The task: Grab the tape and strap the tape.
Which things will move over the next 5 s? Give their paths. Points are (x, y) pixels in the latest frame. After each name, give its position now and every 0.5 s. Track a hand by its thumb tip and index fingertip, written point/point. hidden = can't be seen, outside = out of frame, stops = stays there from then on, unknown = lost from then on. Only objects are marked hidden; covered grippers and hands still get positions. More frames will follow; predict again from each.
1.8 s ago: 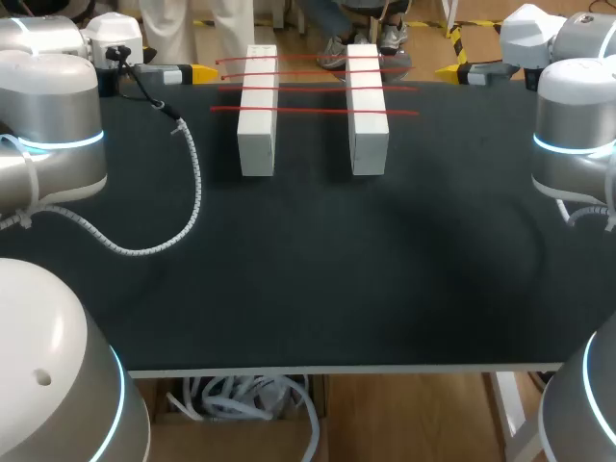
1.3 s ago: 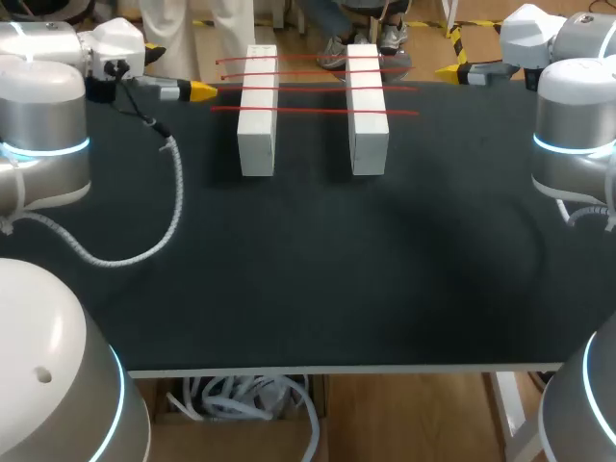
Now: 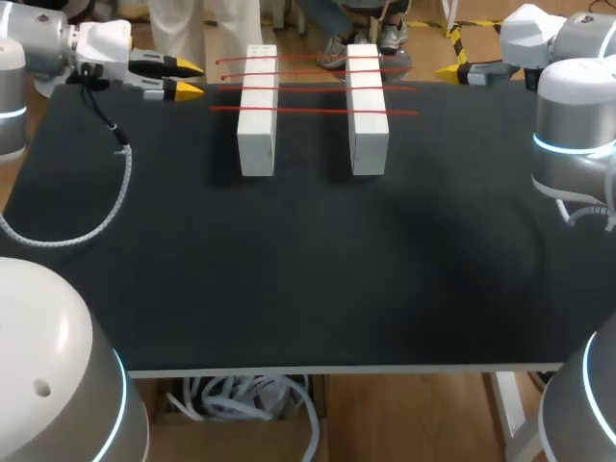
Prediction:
red zip tie: (314, 111) (314, 111) (314, 111) (314, 111) (314, 111) (314, 111) (314, 111) (314, 111) (313, 100) (313, 80) (312, 61)
robot's left gripper: (195, 80) (206, 85) (215, 92) (217, 99) (220, 106) (217, 107) (214, 111) (214, 110) (215, 109) (215, 96) (216, 41)

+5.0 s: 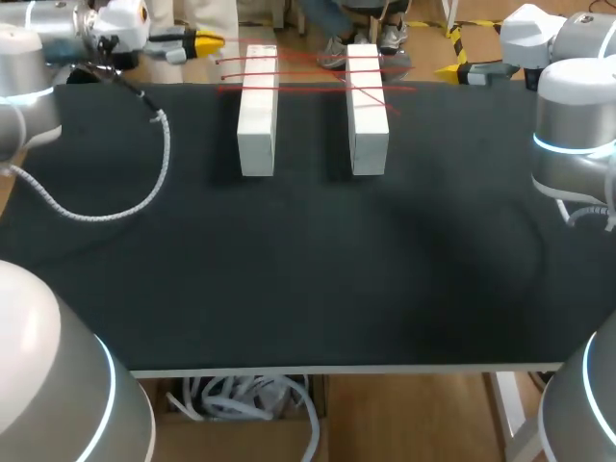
red zip tie: (312, 61) (343, 37) (374, 14) (394, 5) (407, 5) (419, 5) (421, 6) (418, 5) (411, 4) stops
robot's left gripper: (216, 41) outside outside outside outside stops
robot's right gripper: (467, 50) (467, 50) (467, 50) (467, 50) (467, 50) (465, 43) (447, 41) (442, 41) (435, 43) (410, 16) (432, 28)

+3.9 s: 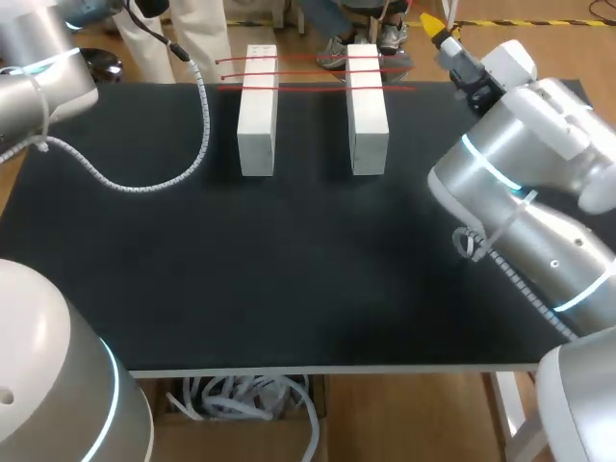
black stool with metal backrest: hidden hidden (499, 79) (493, 78) (489, 78) (449, 71) (382, 58) (315, 46) (270, 33) (248, 26) (231, 22)
hand on the right: outside outside outside (457, 53)/(466, 62) (470, 67)/(483, 70) outside outside outside outside outside outside
robot's right gripper: (438, 47) (417, 20) (428, 25) (428, 16) (431, 16) (434, 15) (444, 12) (425, 10) (441, 19) (447, 16) (435, 12)

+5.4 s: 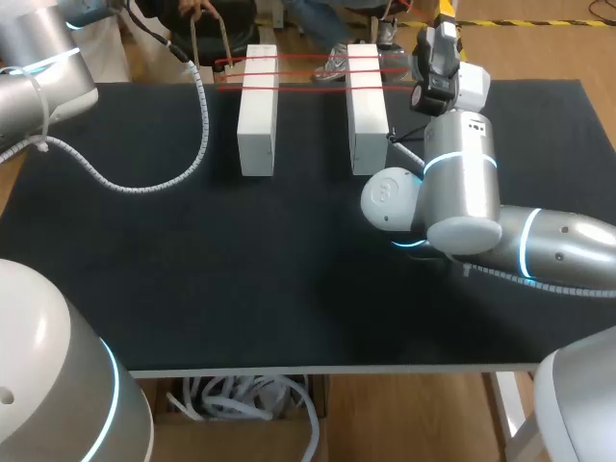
red zip tie: (406, 4) (404, 4) (402, 5) (395, 5) (380, 5) (360, 7) (335, 19) (330, 23) (328, 24) (325, 32) (323, 41)
robot's right gripper: (432, 21) (436, 20) (434, 18) (433, 20) (435, 24) (433, 24) (429, 25) (427, 26) (420, 29) (417, 33) (413, 30)

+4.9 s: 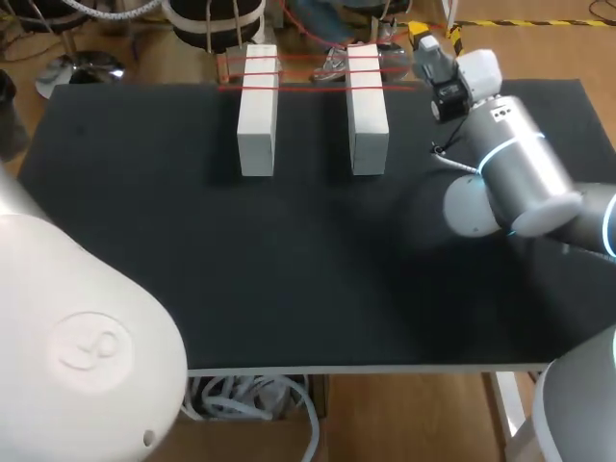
red zip tie: (322, 40) (324, 44) (326, 45) (327, 40) (327, 39) (329, 38) (329, 36) (325, 33) (320, 31) (305, 21) (289, 10)
robot's right gripper: (413, 31) (409, 30) (409, 23) (412, 12) (411, 12) outside outside outside outside outside outside

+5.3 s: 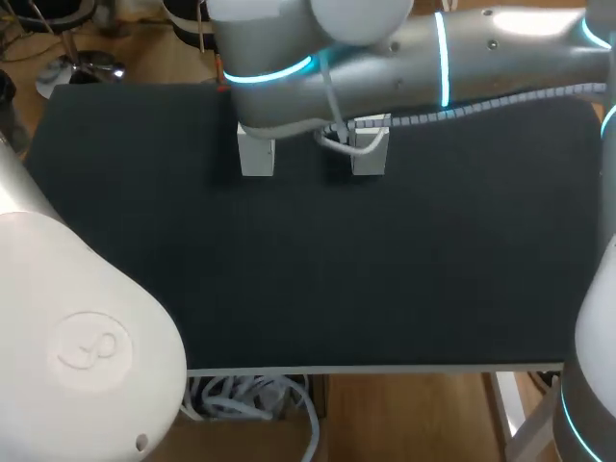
red zip tie: hidden (352, 16) (315, 17) (304, 13) (302, 13) (313, 18) (318, 21) stops

